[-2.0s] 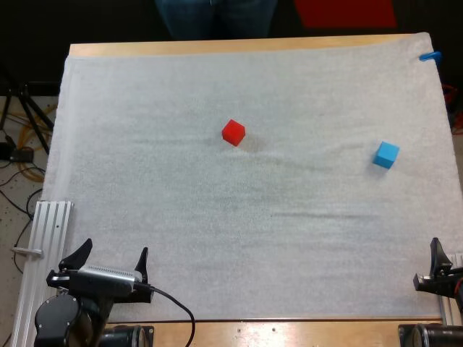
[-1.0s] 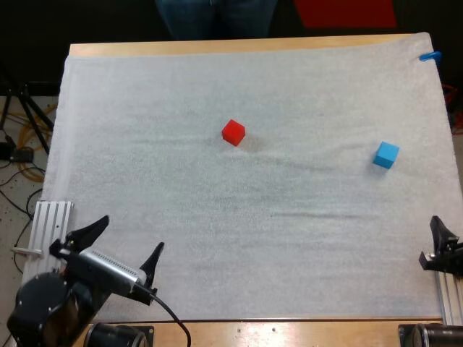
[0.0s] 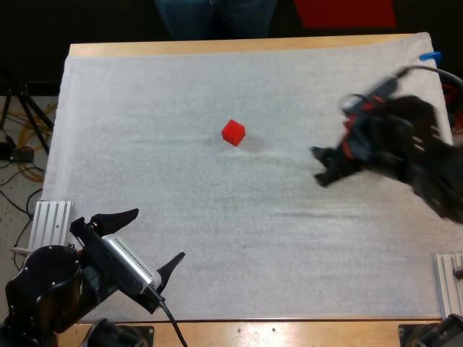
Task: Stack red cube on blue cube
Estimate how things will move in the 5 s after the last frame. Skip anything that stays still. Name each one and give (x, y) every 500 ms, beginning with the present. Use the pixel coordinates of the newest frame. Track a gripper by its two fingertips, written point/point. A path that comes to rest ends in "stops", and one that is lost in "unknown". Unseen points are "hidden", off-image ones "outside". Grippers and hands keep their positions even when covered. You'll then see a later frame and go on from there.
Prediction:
red cube: (234, 133) (234, 133) (234, 133) (234, 133) (234, 130) (233, 100) (285, 86) (345, 91) (375, 130) (392, 142) (391, 146)
robot's right gripper: (347, 147)/(323, 124) (289, 111)/(261, 91) (254, 117)/(227, 100) (248, 133)/(223, 117) (243, 134)/(229, 124) (244, 108)/(230, 96) (290, 96)/(276, 81) (375, 103)/(364, 85) (397, 150)/(388, 132) (399, 155)/(392, 137) (397, 159)/(392, 141)

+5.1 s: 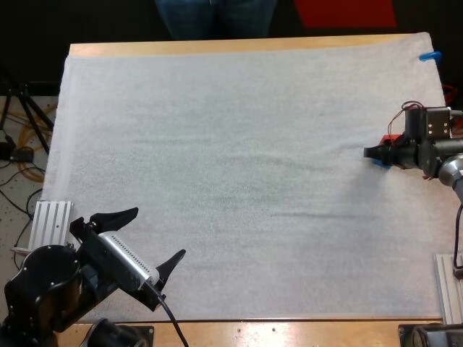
robot's left gripper: (154, 253)/(157, 213) (159, 250)/(164, 209) (159, 250)/(164, 209) (140, 212)/(132, 172) (117, 192)/(103, 152) (108, 213)/(91, 179) (112, 270)/(94, 251) (123, 287)/(110, 258) (121, 264)/(104, 235) (128, 260)/(113, 229) (127, 259)/(113, 229)
robot's right gripper: (397, 159)/(392, 141) (398, 160)/(392, 137) (407, 150)/(401, 121) (435, 134)/(431, 102) outside outside outside outside outside (454, 252)/(455, 229) (454, 252)/(455, 229)

